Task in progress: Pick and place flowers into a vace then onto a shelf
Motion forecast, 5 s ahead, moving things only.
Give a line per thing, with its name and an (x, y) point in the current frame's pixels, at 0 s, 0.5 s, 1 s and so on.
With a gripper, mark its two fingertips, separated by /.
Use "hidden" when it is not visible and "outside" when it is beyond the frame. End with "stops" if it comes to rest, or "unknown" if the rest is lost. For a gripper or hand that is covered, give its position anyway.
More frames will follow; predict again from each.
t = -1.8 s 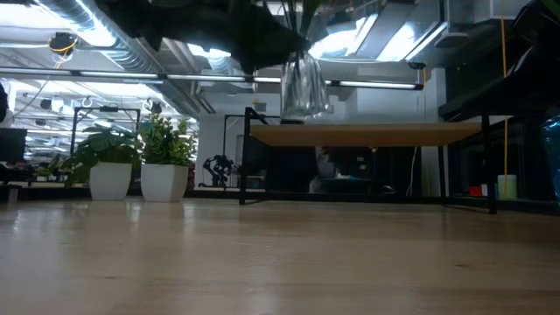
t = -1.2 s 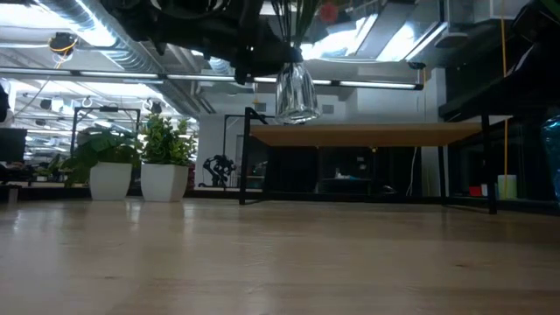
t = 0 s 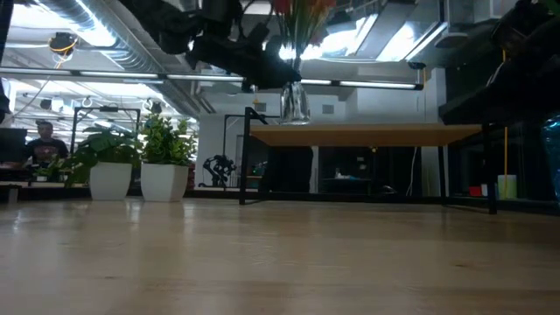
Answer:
clear glass vase: (295, 98) (300, 108) stops
red and orange flower bunch: (302, 25) (318, 37) stops
robot's left gripper: (294, 78)/(299, 75) (304, 90)/(310, 88) (301, 95)/(308, 91) (299, 93)/(308, 88) (282, 75)/(288, 72) (262, 49)/(262, 49) (240, 21)/(240, 21) (233, 9)/(233, 9) stops
robot's right gripper: (446, 120)/(446, 120) (446, 120)/(446, 120) (446, 120)/(446, 120) (446, 119)/(446, 120) (446, 119)/(446, 119) (472, 111)/(472, 112) outside outside outside outside outside

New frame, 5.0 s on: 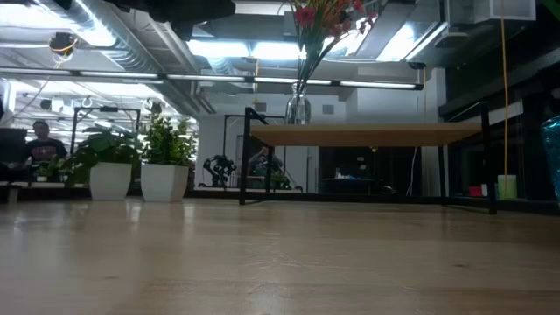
blue glass vase: (558, 171) (558, 171) (557, 175) (553, 176) (547, 177) (545, 177) (546, 177) (550, 151) (544, 96) (474, 54) (443, 58)
blue flower bunch: hidden hidden (557, 18) (550, 23) (542, 26) (541, 26) (543, 26) (550, 15) hidden hidden (444, 2)
robot's left gripper: (233, 8)/(233, 8) (233, 8)/(233, 8) (233, 8)/(233, 8) (233, 9)/(233, 8) (233, 10)/(233, 10) (232, 14)/(232, 14) (231, 16)/(231, 16) (230, 19)/(230, 19) (229, 22)/(229, 21) (224, 40)/(224, 40) (224, 40)/(224, 40)
robot's right gripper: outside outside outside outside/(536, 115) outside/(532, 116) outside/(511, 119) outside/(518, 110) outside/(531, 106) outside/(530, 41) outside/(449, 16) (439, 11)/(429, 26)

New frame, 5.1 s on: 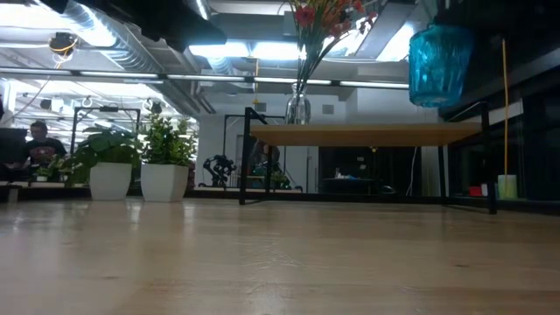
blue glass vase: (439, 61) (431, 54) (438, 70) (432, 57) (443, 65) (451, 72) (446, 80) (435, 83) (425, 85) (417, 92) (410, 99)
blue flower bunch: (444, 2) (432, 2) (437, 9) (433, 4) (442, 7) (447, 10) (439, 14) (427, 16) (417, 17) (408, 22) (400, 27)
robot's right gripper: (436, 17)/(427, 31) (423, 22)/(424, 30) (430, 42)/(435, 47) (424, 30)/(429, 36) (432, 43)/(436, 48) (443, 44)/(447, 49) (438, 51)/(444, 55) (425, 59)/(432, 63) (415, 63)/(424, 66) (404, 73)/(414, 76) (394, 86)/(403, 88)

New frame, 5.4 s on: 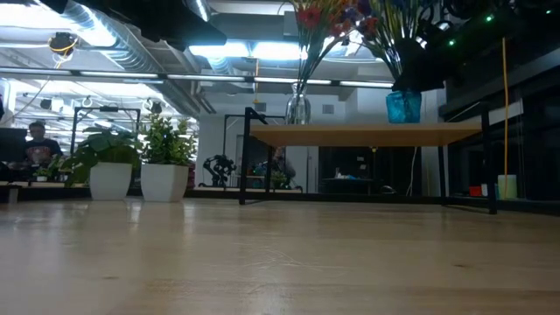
robot's left gripper: (224, 40)/(224, 40) (225, 40)/(224, 40) (224, 40)/(224, 40) (224, 40)/(224, 40) (224, 40)/(224, 40) (229, 37)/(229, 37) (219, 31)/(219, 31) (181, 56)/(181, 56) (156, 69)/(156, 69) (150, 74)/(150, 74) (155, 81)/(155, 81)
robot's right gripper: (395, 88)/(403, 91) (396, 90)/(404, 92) (393, 89)/(408, 94) (393, 84)/(408, 90) (418, 79)/(432, 86) (435, 70)/(437, 71) (433, 54)/(433, 54) (413, 45)/(412, 45) (406, 54)/(406, 54) (418, 54)/(417, 54) (420, 62)/(420, 62)

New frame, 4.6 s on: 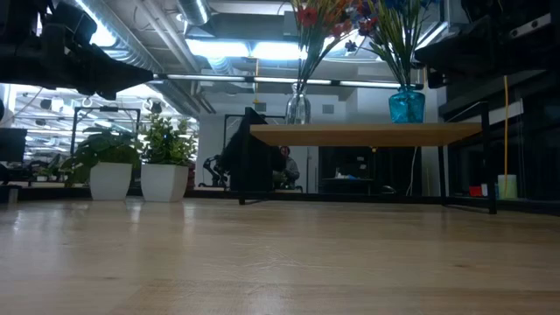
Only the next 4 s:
robot's right gripper: (418, 54)/(418, 54) (426, 61)/(426, 61) (430, 69)/(430, 69) (427, 71)/(425, 72) (427, 71)/(425, 73) (447, 72)/(445, 74) (473, 75)/(470, 78) stops

